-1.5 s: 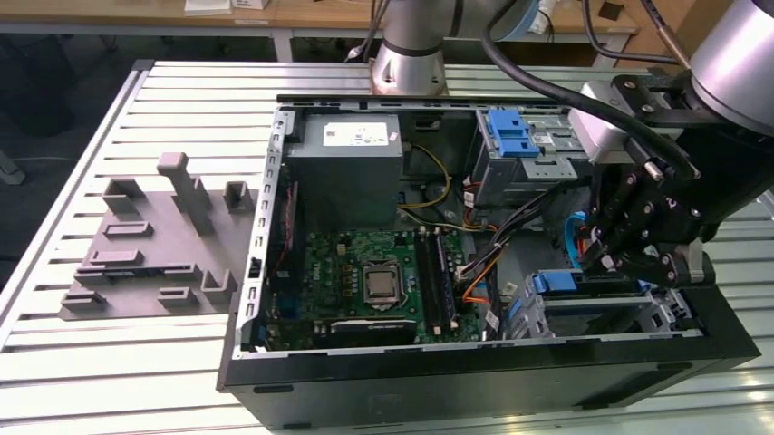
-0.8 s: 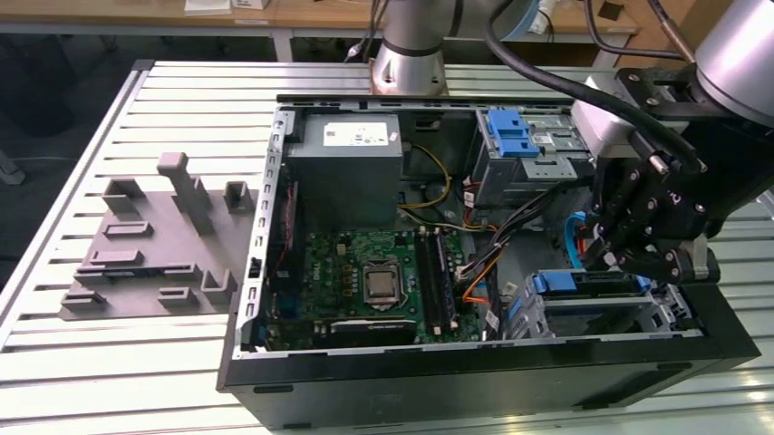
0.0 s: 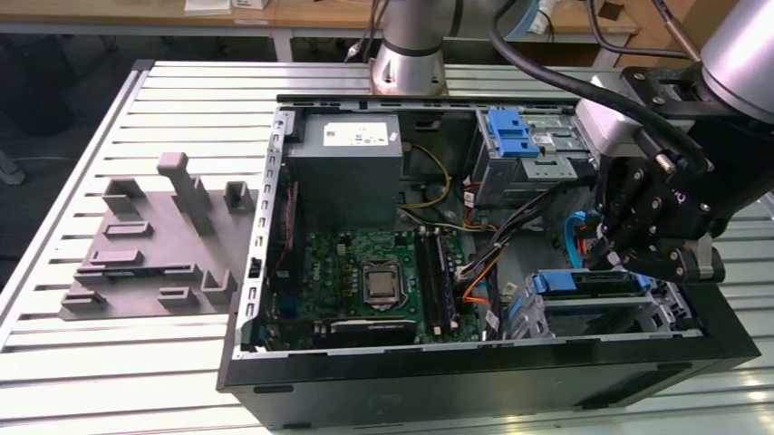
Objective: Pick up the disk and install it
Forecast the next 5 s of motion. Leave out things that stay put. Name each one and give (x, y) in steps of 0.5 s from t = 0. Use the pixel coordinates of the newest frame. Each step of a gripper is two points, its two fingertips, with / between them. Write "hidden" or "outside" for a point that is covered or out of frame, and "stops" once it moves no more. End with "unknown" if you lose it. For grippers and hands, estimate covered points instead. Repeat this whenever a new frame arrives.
gripper: (595, 265)/(596, 266) (602, 265)/(602, 265) (603, 265)/(603, 265) (602, 263)/(602, 264) (600, 260)/(601, 260) (600, 259)/(601, 259) (603, 256)/(603, 257) (610, 254)/(610, 255) (617, 254)/(617, 255) (624, 252)/(624, 252) (624, 246)/(625, 246)

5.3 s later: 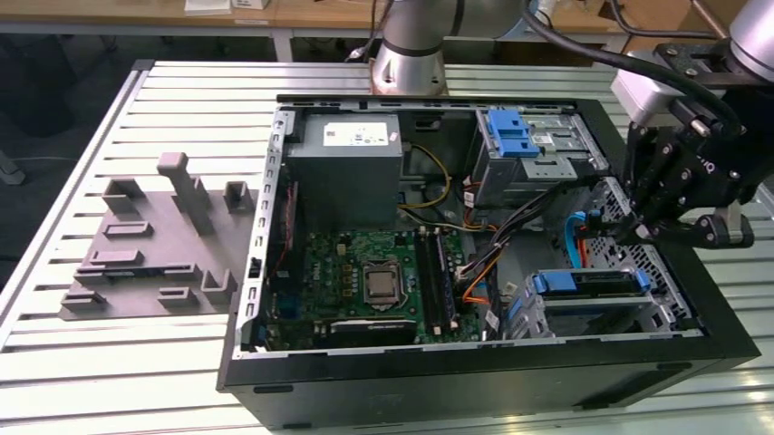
gripper: (624, 240)/(624, 241) (624, 233)/(624, 234) (629, 229)/(630, 230) (626, 226)/(627, 226) (626, 226)/(626, 226) (627, 227)/(627, 228) (631, 235)/(631, 236) (630, 235)/(631, 236) (620, 221)/(627, 232) (613, 218)/(620, 229) (609, 221)/(616, 231)

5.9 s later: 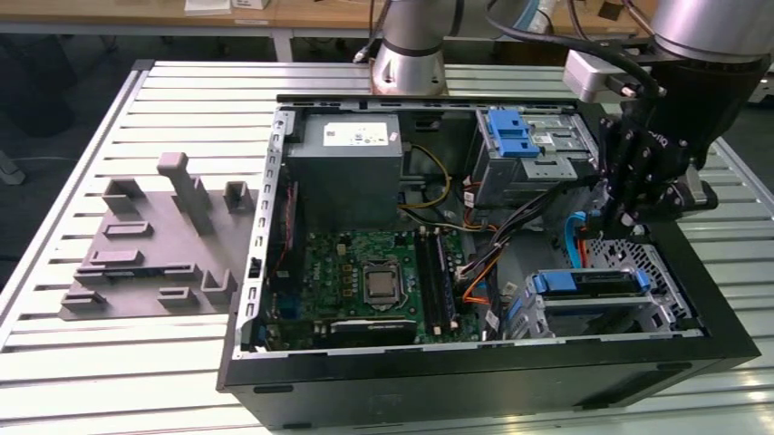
gripper: (609, 226)/(616, 236) (610, 230)/(614, 235) (607, 231)/(610, 236) (606, 239)/(609, 244) (609, 254)/(613, 259) (607, 258)/(610, 264) (607, 266)/(610, 271) stops

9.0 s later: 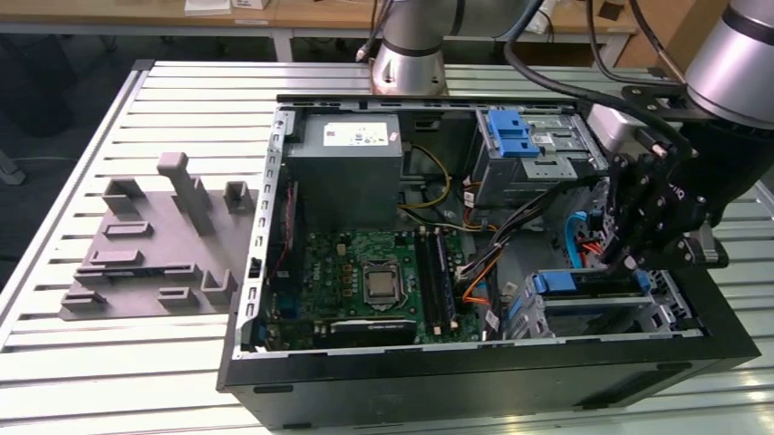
gripper: (610, 266)/(616, 277) (613, 262)/(619, 273) (616, 267)/(616, 267) (616, 267)/(617, 267) (616, 266)/(616, 267) (613, 267)/(613, 267) (610, 267)/(610, 267) (609, 267)/(609, 267) stops

